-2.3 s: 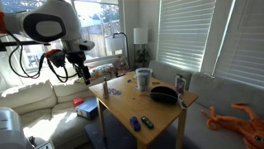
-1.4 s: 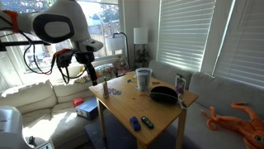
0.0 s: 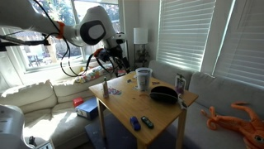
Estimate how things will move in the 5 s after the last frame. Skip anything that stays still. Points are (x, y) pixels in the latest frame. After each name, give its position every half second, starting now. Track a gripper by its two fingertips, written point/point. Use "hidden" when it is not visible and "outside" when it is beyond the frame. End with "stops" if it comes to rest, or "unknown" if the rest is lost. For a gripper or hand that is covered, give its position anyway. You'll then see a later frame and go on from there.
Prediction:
metal spoon: (144, 79) (144, 79) (144, 79) (144, 79) (143, 79) (143, 78) (143, 78) (143, 75) (143, 65) (139, 62) (133, 72)
gripper: (129, 73)/(122, 69) (136, 71)/(128, 68) (143, 68)/(135, 65) (149, 68)/(140, 65) (151, 70)/(144, 68) (151, 71)/(146, 70) (149, 71)/(149, 71) (149, 69)/(149, 68) (149, 55)/(148, 55) (150, 48)/(149, 47) (141, 68)/(140, 68)

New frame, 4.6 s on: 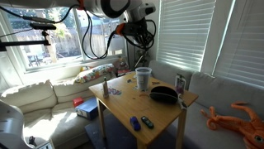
metal spoon: (139, 62) (132, 74) (130, 84) (128, 91) (127, 91) (126, 93) stops
gripper: (148, 50)/(147, 50) (140, 72)/(139, 72) (136, 88)/(135, 87) (136, 90)/(135, 90) (134, 92)/(134, 91) (134, 95)/(134, 94) (135, 101)/(133, 97) (139, 96)/(134, 87) (147, 77)/(138, 69) (144, 71)/(136, 64) (140, 69)/(132, 63)

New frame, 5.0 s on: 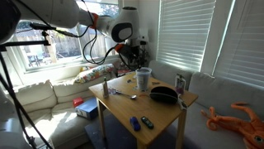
translucent plastic cup: (143, 79) (143, 79) (143, 79) (143, 79) (143, 79) (144, 79) (141, 78) (137, 76) (133, 75) (132, 73) (131, 70)
white printed cup: (143, 77) (143, 77) (143, 77) (143, 77) (143, 77) (144, 77) (141, 77) (138, 76) (134, 74) (133, 73) (133, 71)
gripper: (140, 69)/(132, 63) (139, 68)/(133, 66) (139, 68)/(136, 67) (141, 69)/(136, 67) (139, 69)/(137, 69) (138, 69)/(138, 69) (138, 68)/(137, 68) (139, 67)/(138, 66) (136, 67)/(136, 67) (136, 66)/(136, 66) (137, 65)/(137, 65)

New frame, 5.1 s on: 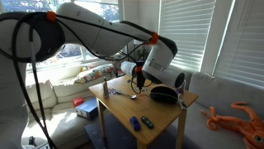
translucent plastic cup: (131, 69) (131, 70) (132, 69) (132, 71) (131, 72) (128, 73) (127, 76) (125, 79) (125, 80) (127, 79) (128, 79)
white printed cup: (132, 70) (133, 71) (135, 73) (135, 74) (134, 74) (132, 75) (130, 78) (129, 81) (129, 81) (131, 81) (132, 80)
gripper: (137, 65)/(137, 65) (137, 65)/(137, 65) (138, 67)/(138, 66) (138, 70)/(138, 69) (138, 70)/(138, 70) (135, 69)/(135, 69) (133, 71)/(133, 71) (131, 74)/(131, 74) (131, 75)/(131, 73) (133, 76)/(133, 67) (135, 75)/(135, 64)

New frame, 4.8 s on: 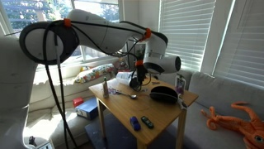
translucent plastic cup: (127, 79) (129, 78) (131, 77) (133, 75) (135, 73) (136, 73) (136, 73) (135, 73) (133, 75) (131, 77) (130, 77)
white printed cup: (132, 81) (133, 80) (135, 77) (138, 75) (139, 74) (140, 73) (140, 73) (139, 74) (138, 76) (136, 77) (135, 78)
gripper: (135, 76)/(134, 64) (136, 75)/(135, 63) (140, 74)/(139, 62) (143, 76)/(139, 65) (143, 69)/(138, 59) (144, 66)/(139, 56) (145, 64)/(139, 55) (147, 69)/(141, 61) (148, 72)/(143, 65) (148, 74)/(144, 66) (145, 74)/(141, 65)

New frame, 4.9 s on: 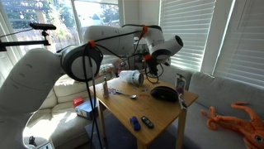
translucent plastic cup: (130, 77) (131, 76) (132, 76) (134, 74) (135, 74) (133, 75) stops
white printed cup: (135, 78) (136, 77) (137, 76) (139, 75) (139, 74) (138, 75) (137, 76) (138, 75) (139, 74) (140, 71) (144, 70)
gripper: (147, 74)/(142, 65) (142, 76)/(138, 67) (141, 76)/(139, 71) (145, 77)/(140, 68) (146, 77)/(140, 68) (146, 77)/(140, 69) (143, 77)/(140, 73) (141, 72)/(141, 72) (142, 70)/(142, 69) (143, 65)/(143, 65) (148, 65)/(148, 64)

